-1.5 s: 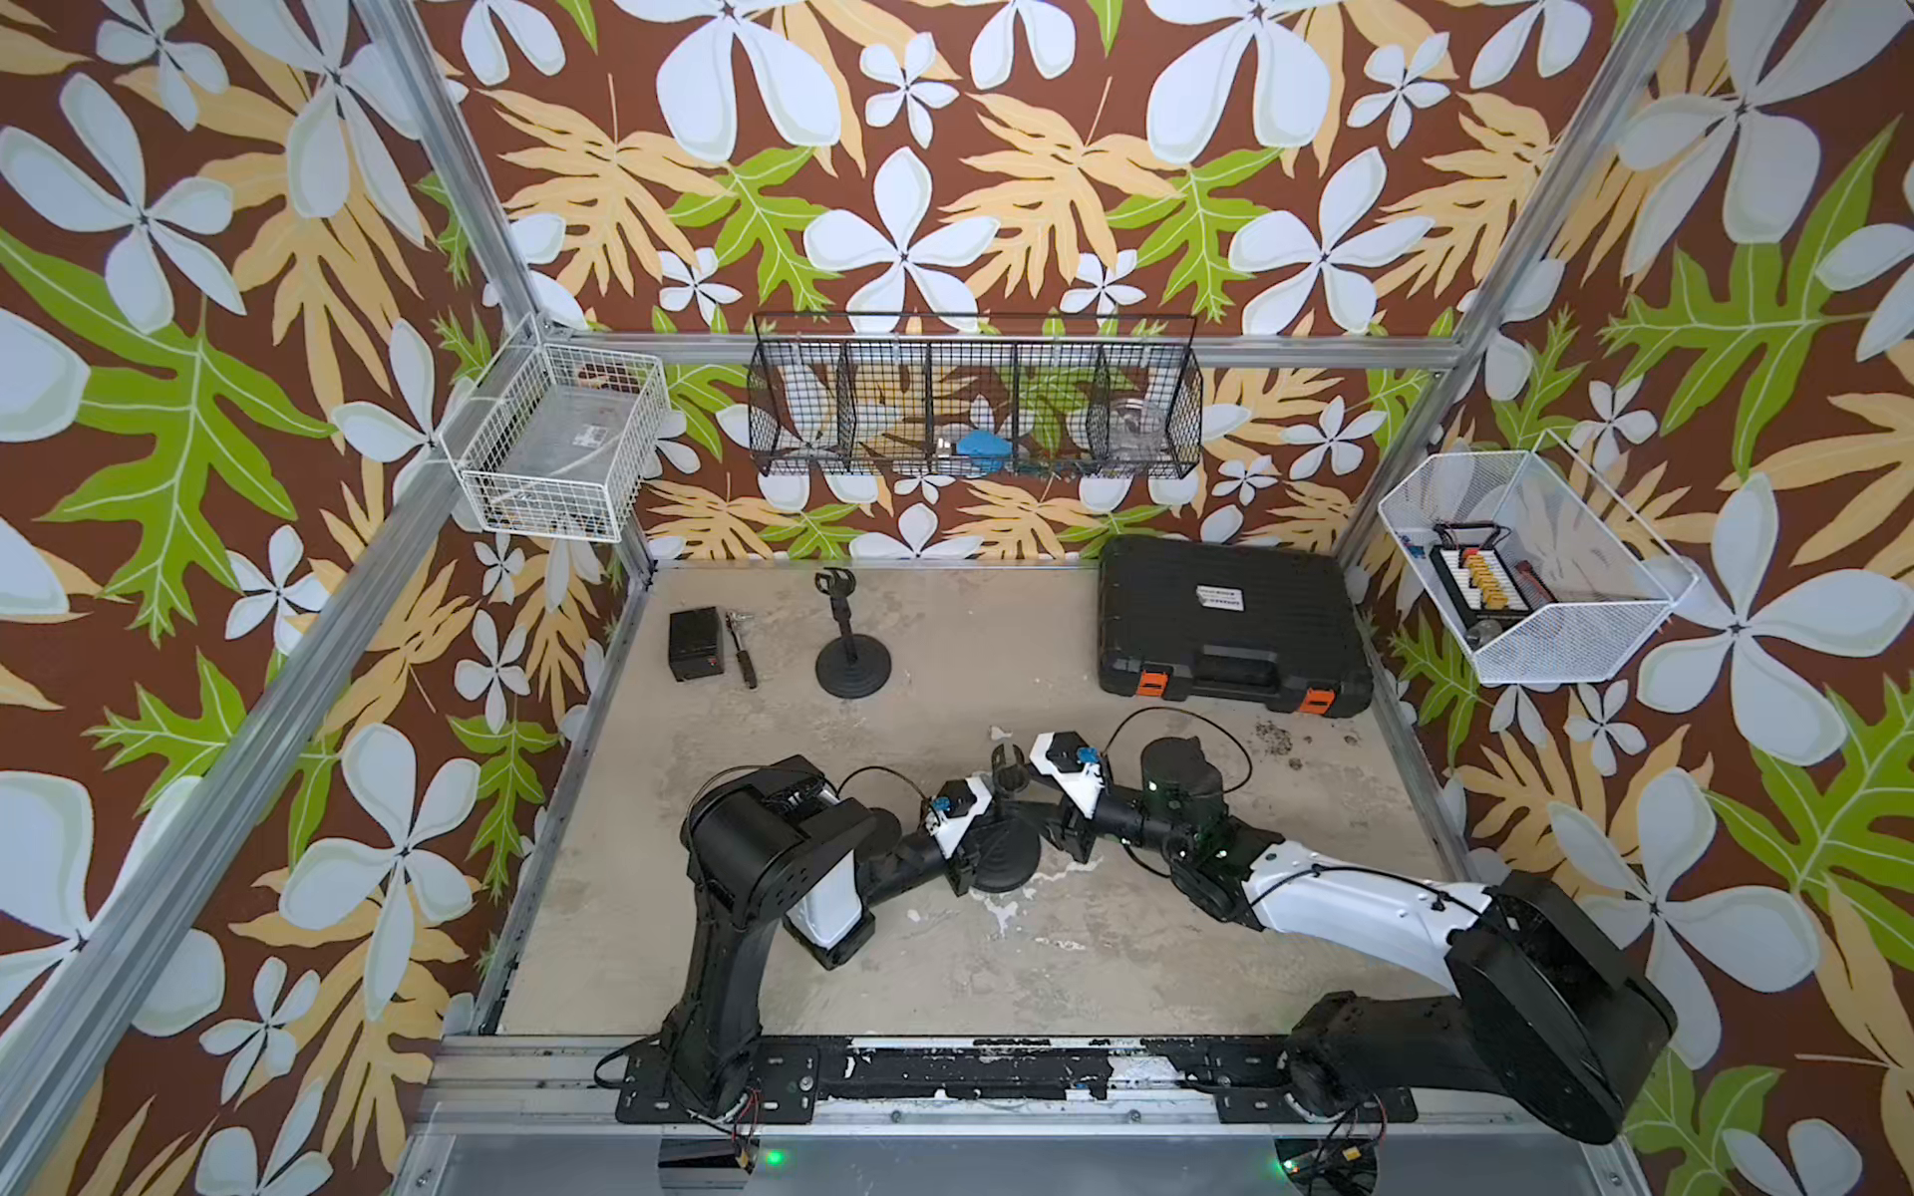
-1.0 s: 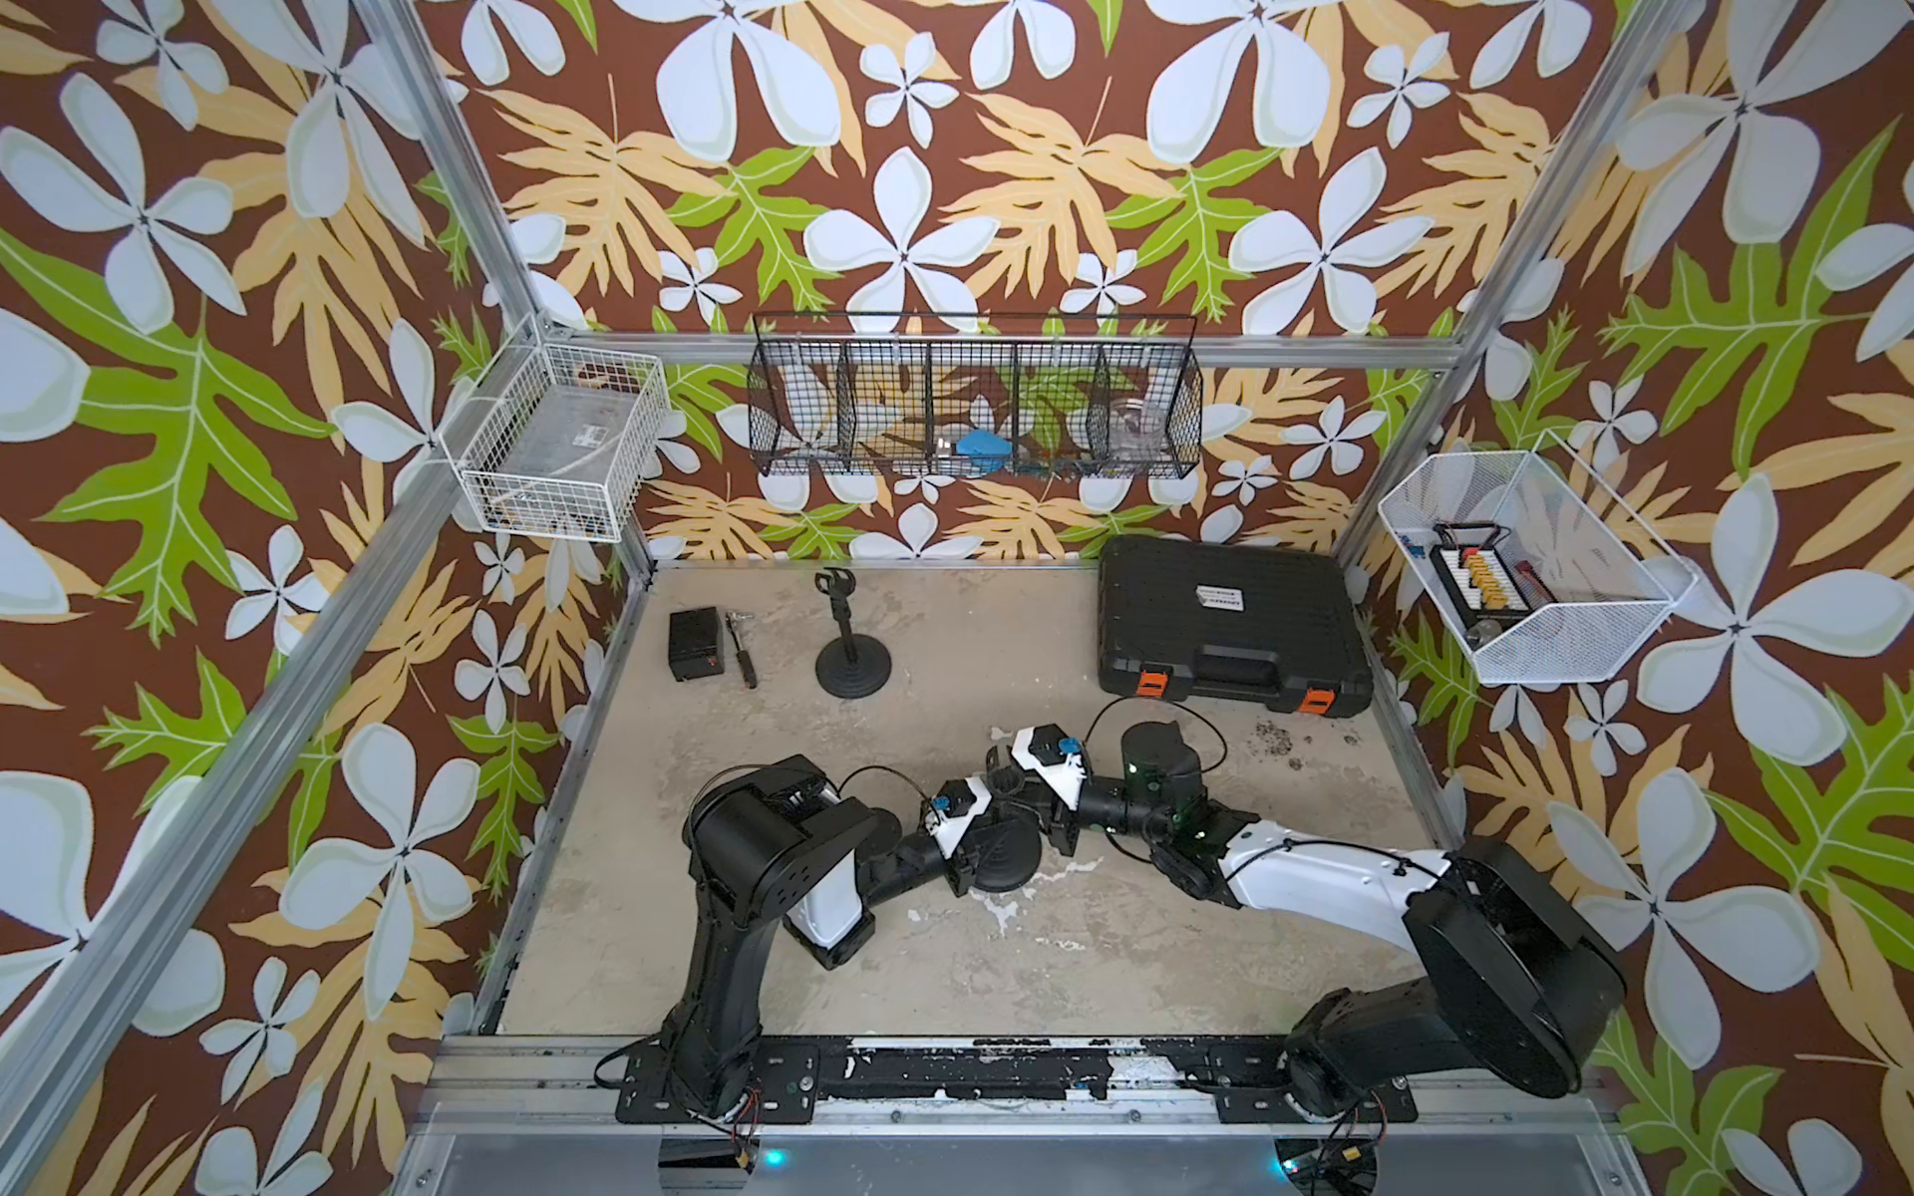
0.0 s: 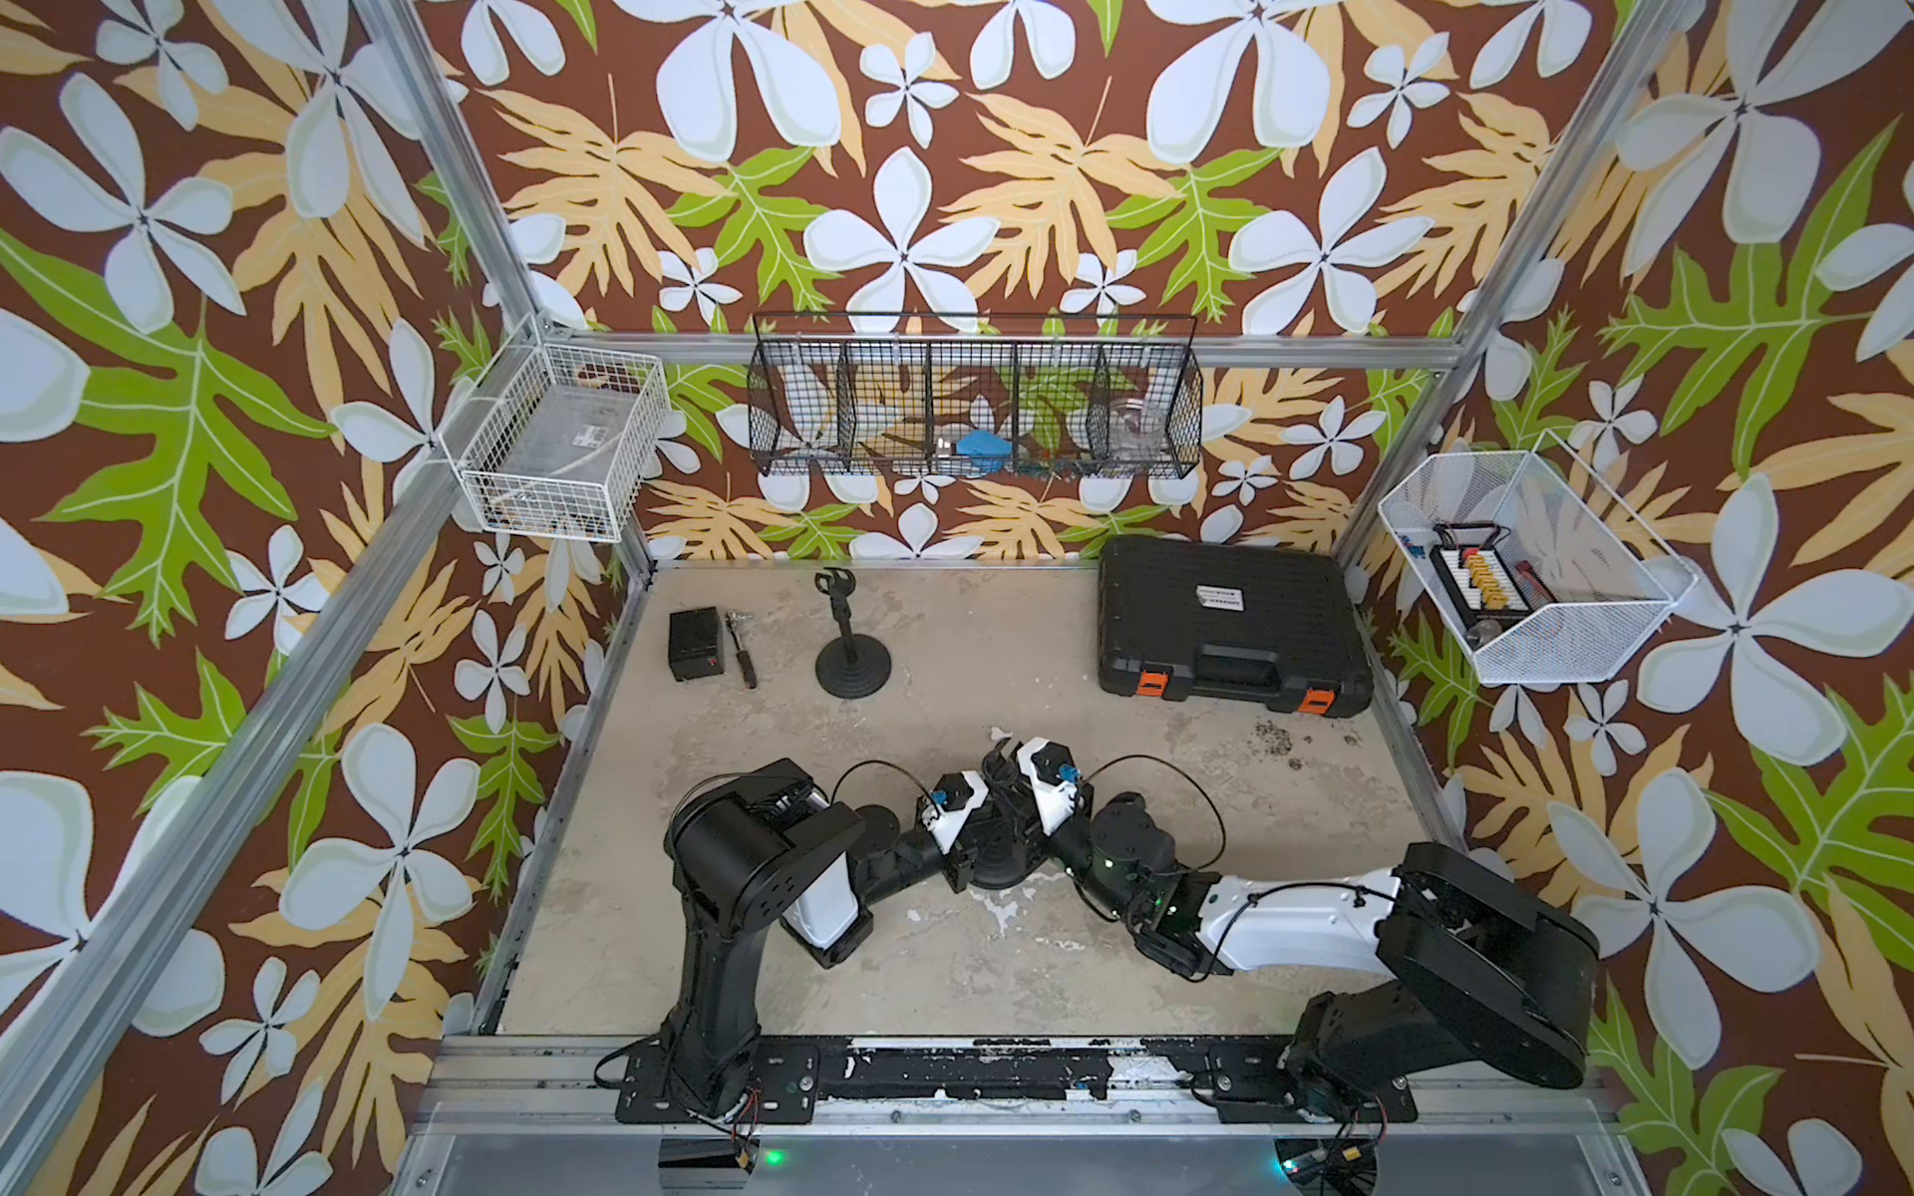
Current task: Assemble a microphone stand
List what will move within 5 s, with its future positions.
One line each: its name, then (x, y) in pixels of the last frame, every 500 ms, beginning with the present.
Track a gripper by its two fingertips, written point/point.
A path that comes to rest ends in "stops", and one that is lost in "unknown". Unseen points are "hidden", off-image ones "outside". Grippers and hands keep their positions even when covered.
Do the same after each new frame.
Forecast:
robot's right gripper: (990, 782)/(1003, 773) (1012, 808)/(1035, 775) (990, 793)/(999, 772) (992, 794)/(1000, 781) (993, 781)/(1005, 772) (999, 820)/(1027, 780) (1002, 803)/(1016, 772) (994, 793)/(997, 786) (1001, 795)/(1010, 784) (991, 784)/(1003, 775) (1005, 807)/(1033, 768)

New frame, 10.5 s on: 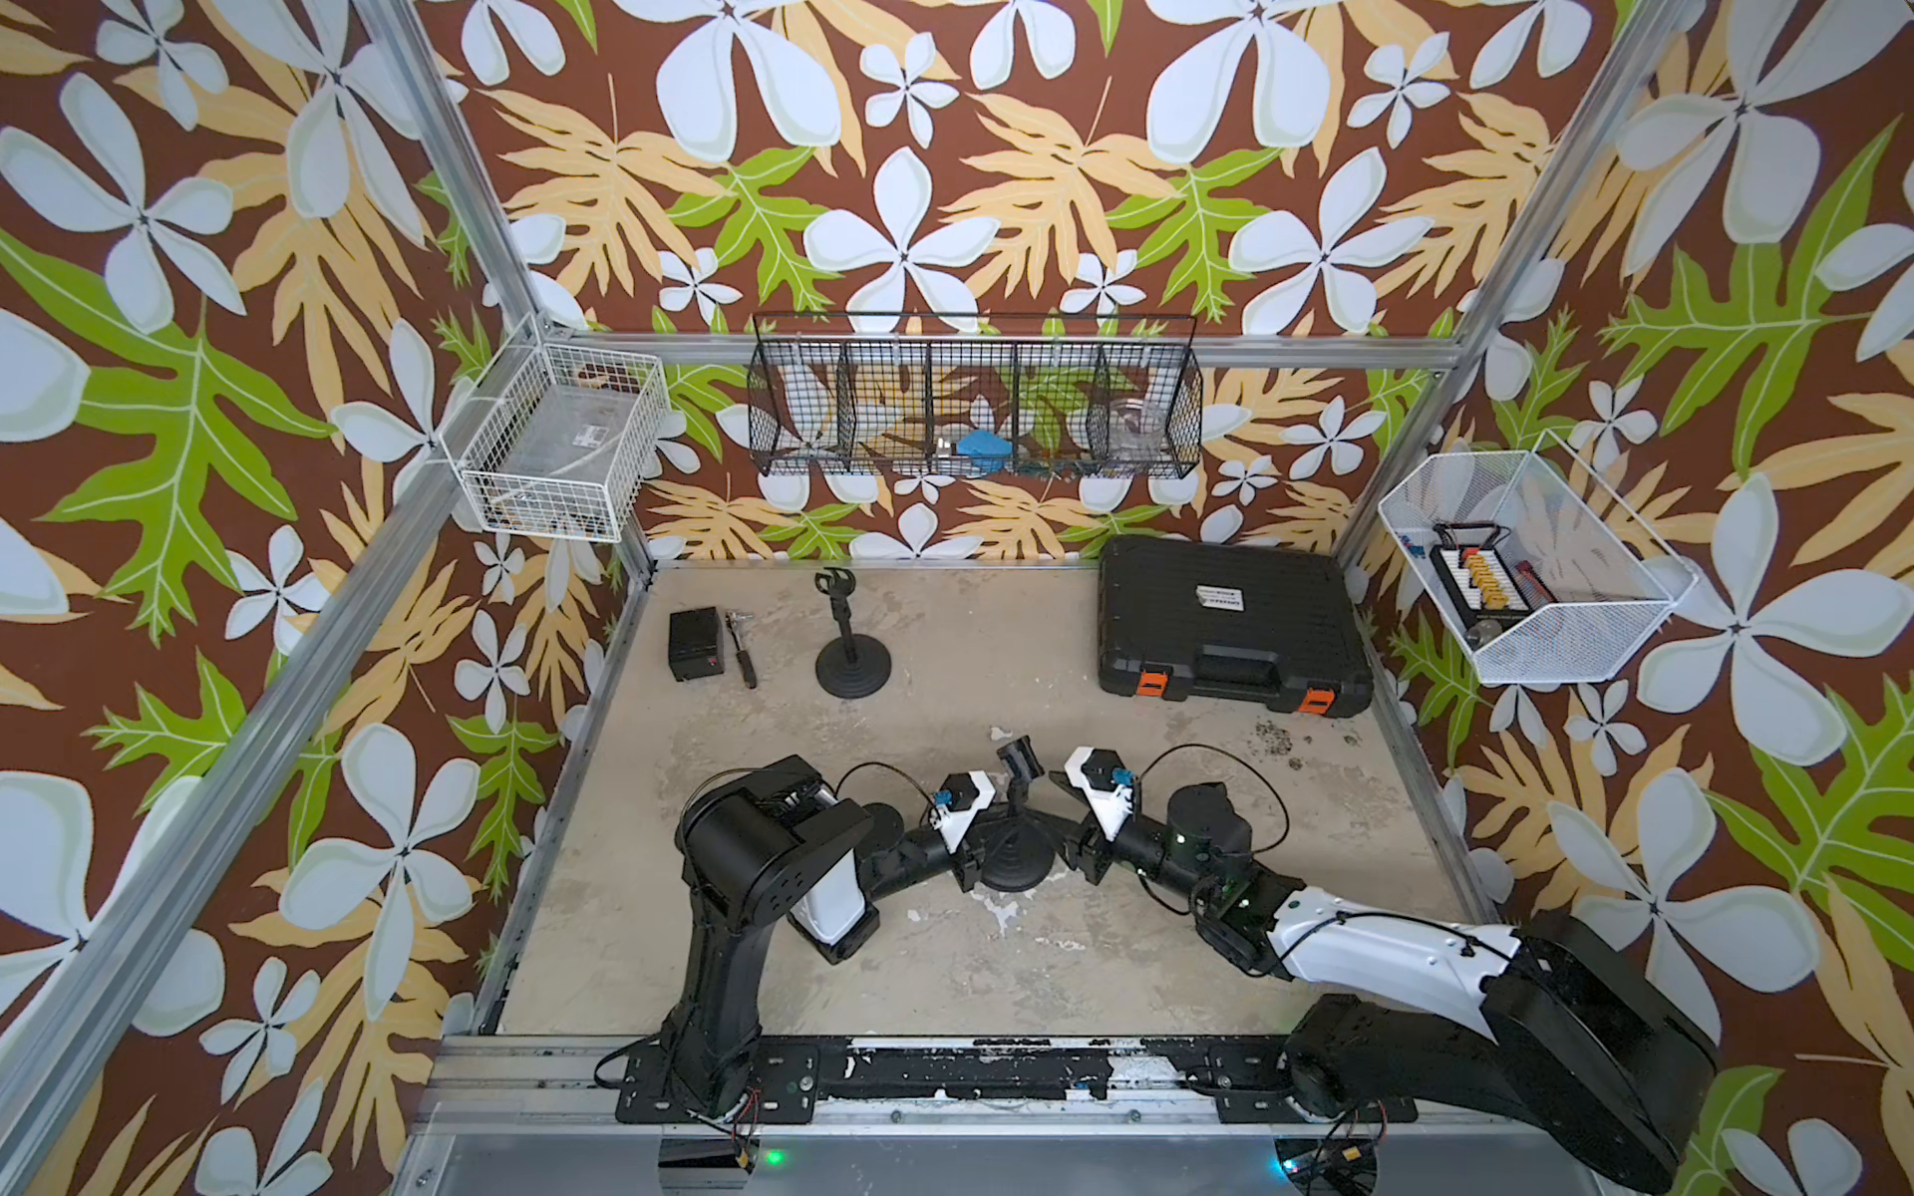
round black stand base: (1014, 852) (1011, 855) (1011, 843) (996, 792) (991, 777) (986, 762) (981, 747) (959, 749) (936, 750) stops
black pole with microphone clip: (1020, 783) (1017, 786) (1014, 774) (1014, 721) (1011, 701) (1008, 681) (1005, 661) (984, 664) (963, 667) stops
robot's left gripper: (1016, 814)/(1021, 823) (1014, 816)/(1019, 824) (995, 805)/(1015, 833) (933, 776)/(956, 794) (872, 731)/(911, 736) (872, 765)/(897, 747) (897, 768)/(914, 750) (912, 774)/(926, 756) (917, 765)/(924, 752) stops
robot's right gripper: (1024, 811)/(1048, 778) (1002, 799)/(1014, 774) (1001, 779)/(1007, 767) (1000, 726)/(1008, 714) (997, 698)/(1006, 686) (998, 670)/(1007, 657) (991, 671)/(1000, 657) (961, 680)/(968, 666) (948, 681)/(956, 666) stops

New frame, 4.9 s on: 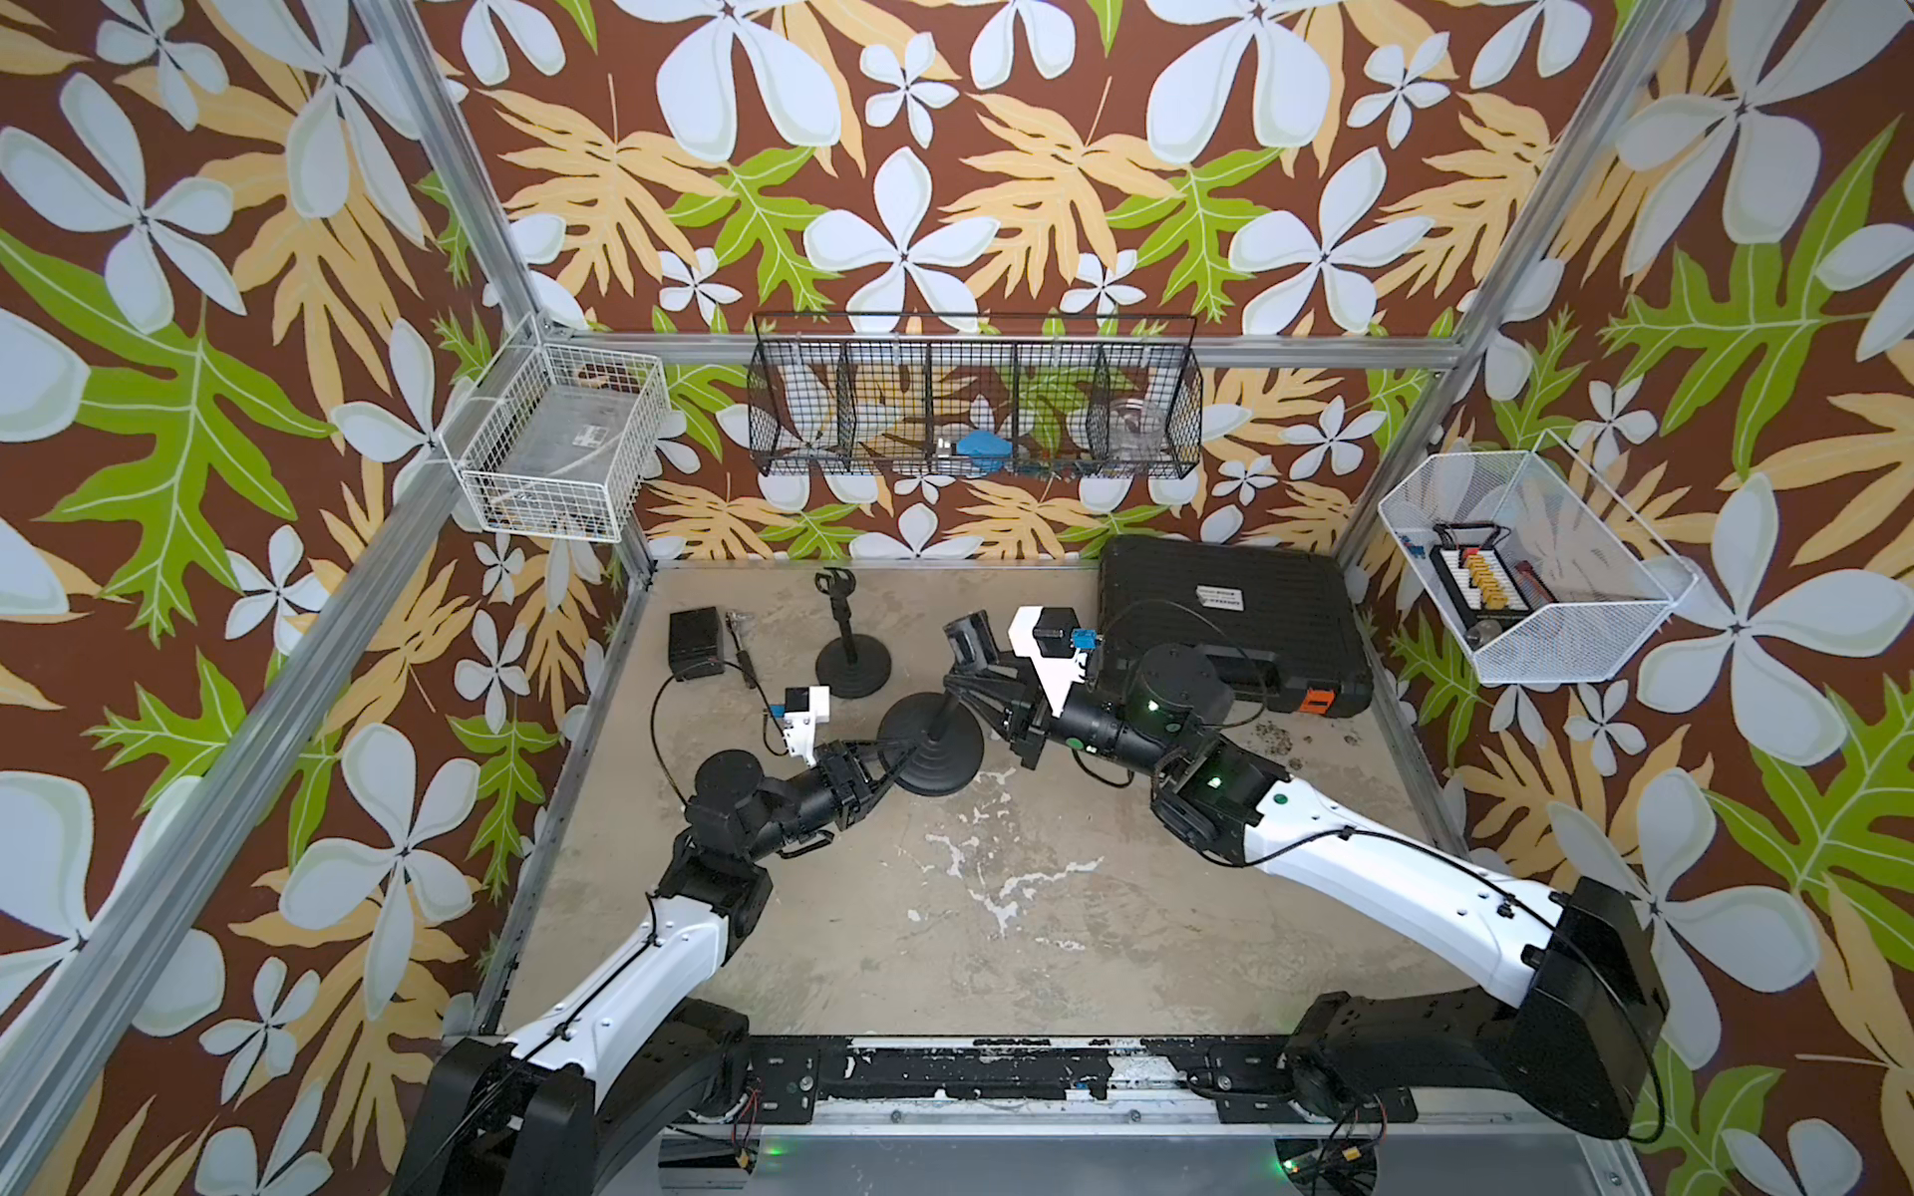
round black stand base: (930, 745) (923, 745) (915, 730) (933, 730) (954, 745) (959, 750) (963, 747) (965, 745) (957, 726) (960, 722) (971, 737)
black pole with microphone clip: (960, 664) (955, 672) (939, 646) (960, 640) (978, 646) (989, 654) (999, 659) (1001, 664) (996, 646) (1001, 639) (1013, 656)
robot's left gripper: (914, 751)/(916, 746) (906, 751)/(907, 745) (901, 739)/(902, 732) (918, 736)/(919, 729) (937, 749)/(938, 741) (940, 753)/(941, 745) (946, 749)/(948, 742) (947, 746)/(949, 739) (936, 727)/(938, 720) (941, 718)/(943, 710) (954, 737)/(956, 730)
robot's right gripper: (945, 678)/(953, 663) (936, 686)/(951, 674) (921, 686)/(984, 653) (975, 709)/(997, 662) (961, 693)/(970, 658) (998, 702)/(1011, 668) (990, 684)/(995, 655) (997, 677)/(1002, 665) (987, 649)/(1003, 645) (1000, 686)/(1035, 642) (1005, 679)/(1019, 635)

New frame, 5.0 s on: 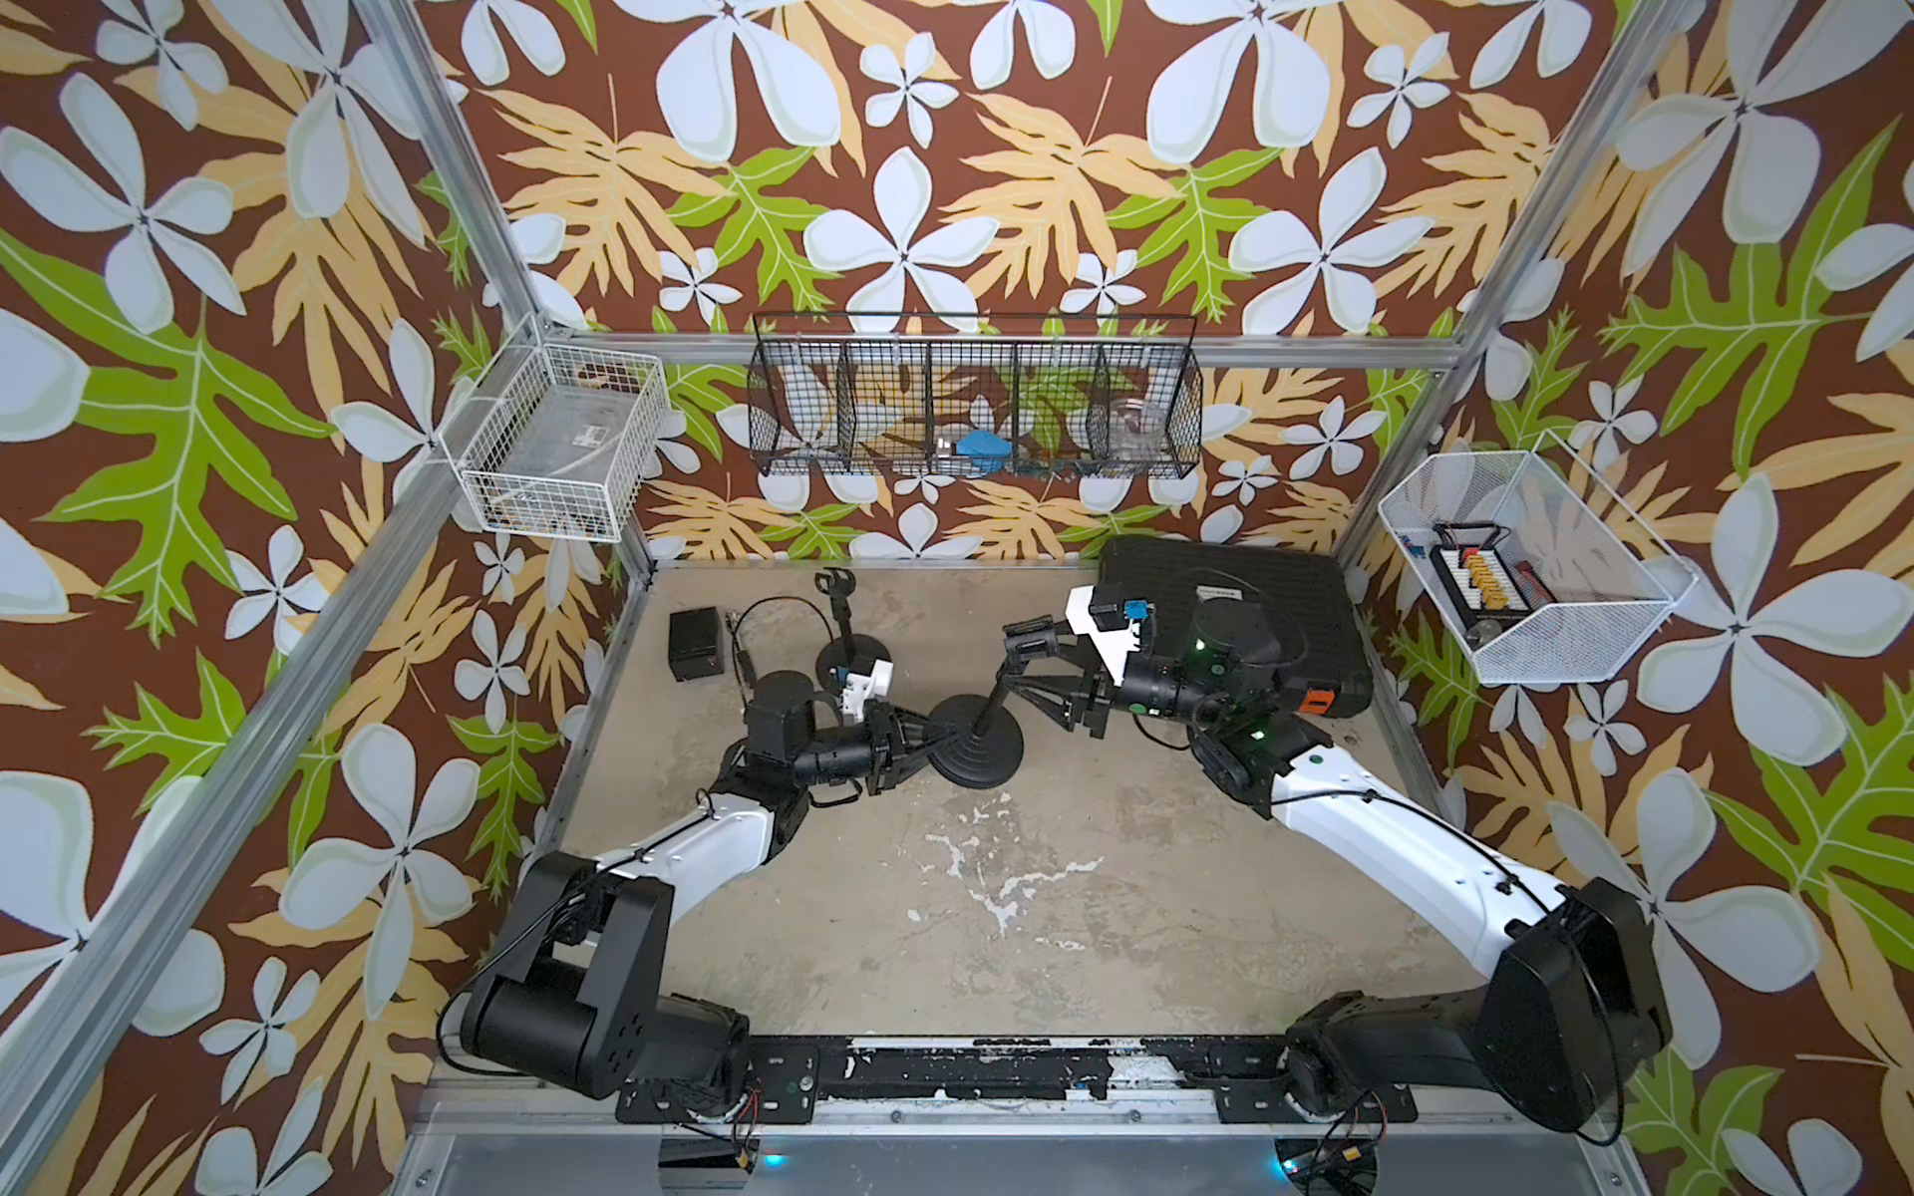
black pole with microphone clip: (1014, 658) (1011, 658) (1005, 622) (996, 626) (987, 629) (981, 632) stops
robot's left gripper: (955, 738)/(957, 731) (954, 736)/(956, 729) (947, 705)/(949, 697) (935, 706)/(936, 698) (939, 713)/(940, 705) (939, 714)/(940, 707) (938, 717)/(940, 709) stops
robot's right gripper: (1004, 679)/(1017, 638) (995, 673)/(1001, 661) (966, 648)/(1017, 631) (1003, 673)/(1034, 627) (995, 662)/(1008, 620) (972, 653)/(978, 628) (963, 642)/(977, 634) (934, 648)/(1008, 614) (992, 679)/(1018, 624) (965, 672)/(978, 624) (962, 660)/(964, 653)

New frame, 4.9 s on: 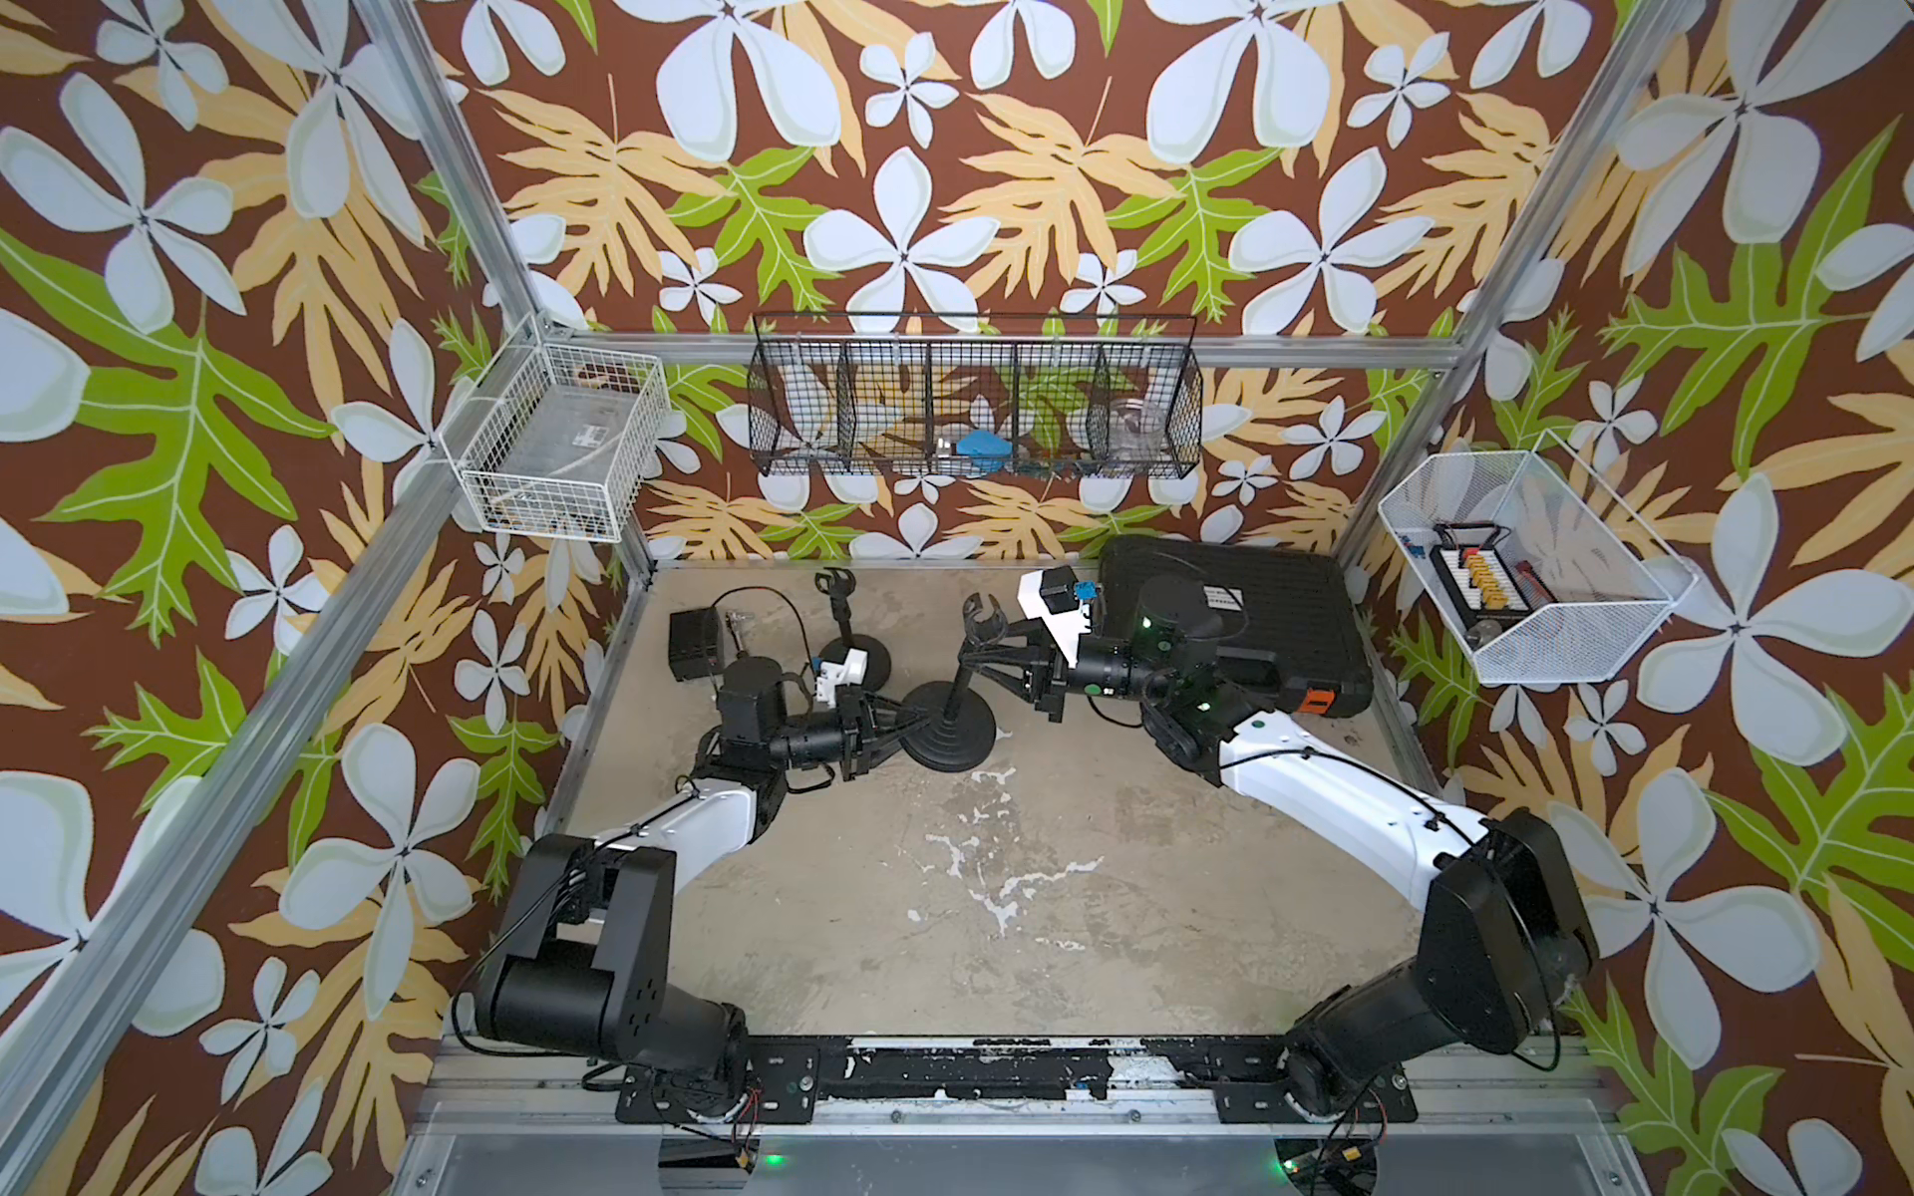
robot's right gripper: (963, 660)/(966, 645) (947, 651)/(960, 642) (932, 668)/(994, 623) (976, 700)/(991, 655) (960, 674)/(965, 645) (946, 670)/(950, 658) (948, 647)/(964, 642) (947, 683)/(992, 640) (965, 674)/(981, 625) (943, 669)/(949, 633) (949, 662)/(951, 654)

